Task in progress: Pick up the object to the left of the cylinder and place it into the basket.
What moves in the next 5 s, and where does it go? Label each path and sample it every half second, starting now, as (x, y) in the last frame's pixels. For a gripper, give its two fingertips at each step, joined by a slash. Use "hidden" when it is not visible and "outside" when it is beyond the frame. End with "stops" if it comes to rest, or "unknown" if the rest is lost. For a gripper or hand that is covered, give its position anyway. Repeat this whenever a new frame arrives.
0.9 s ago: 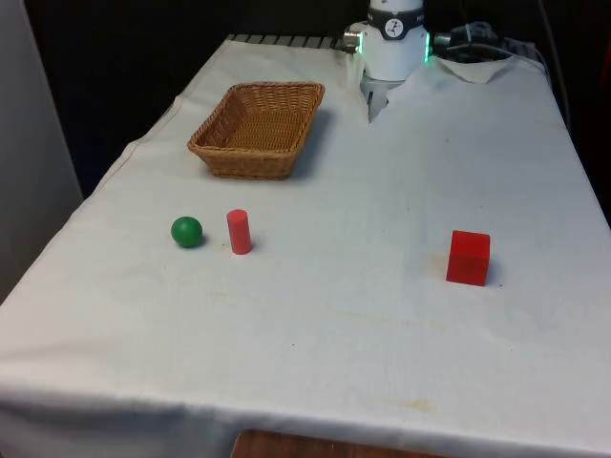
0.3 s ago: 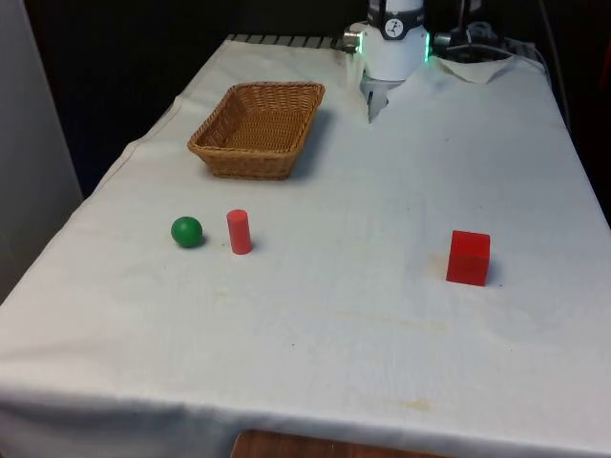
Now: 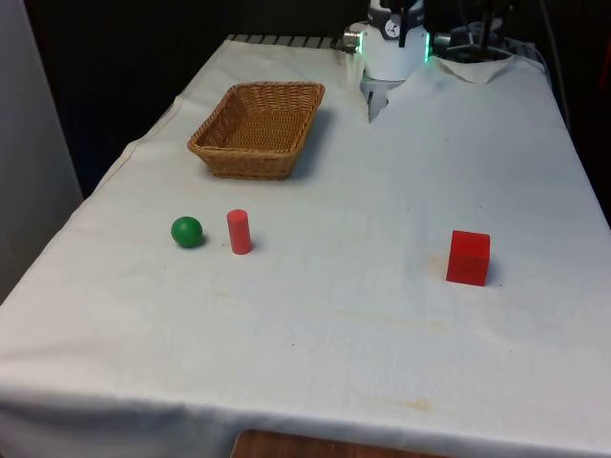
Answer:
red cube: (469, 258) (469, 258) (469, 258) (469, 258) (469, 258) (469, 258) (469, 258) (469, 258) (476, 259) (465, 240) (448, 211)
black two-finger gripper: (401, 46)/(483, 51) (430, 78)/(511, 85) (443, 116)/(524, 123) (452, 155)/(532, 161) (453, 189)/(532, 195) (450, 221)/(528, 226) (441, 250)/(516, 255) (446, 258)/(507, 262) (453, 262)/(499, 265) (442, 243)/(488, 245) (426, 214)/(471, 216)

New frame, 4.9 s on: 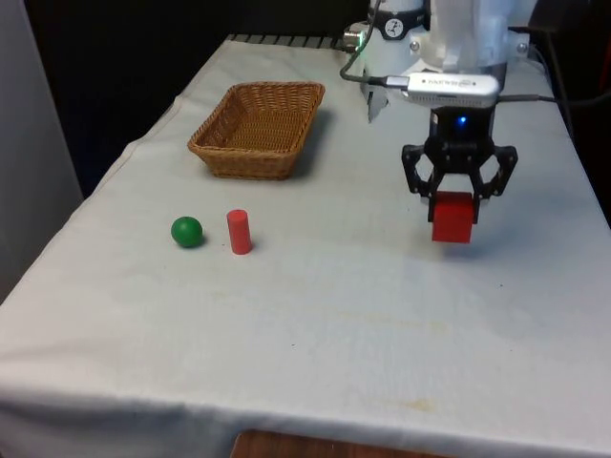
red cube: (453, 218) (431, 185) (409, 161) (387, 142) (367, 123) (347, 108) (320, 102) (294, 98) (272, 97) (253, 107) (252, 118)
black two-finger gripper: (431, 220)/(475, 222) (410, 188)/(453, 190) (389, 164)/(430, 166) (368, 145)/(407, 146) (347, 126)/(386, 128) (327, 111)/(366, 112) (301, 105)/(338, 106) (277, 101)/(312, 102) (255, 100)/(290, 102) (236, 108)/(271, 111) (230, 114)/(271, 118)

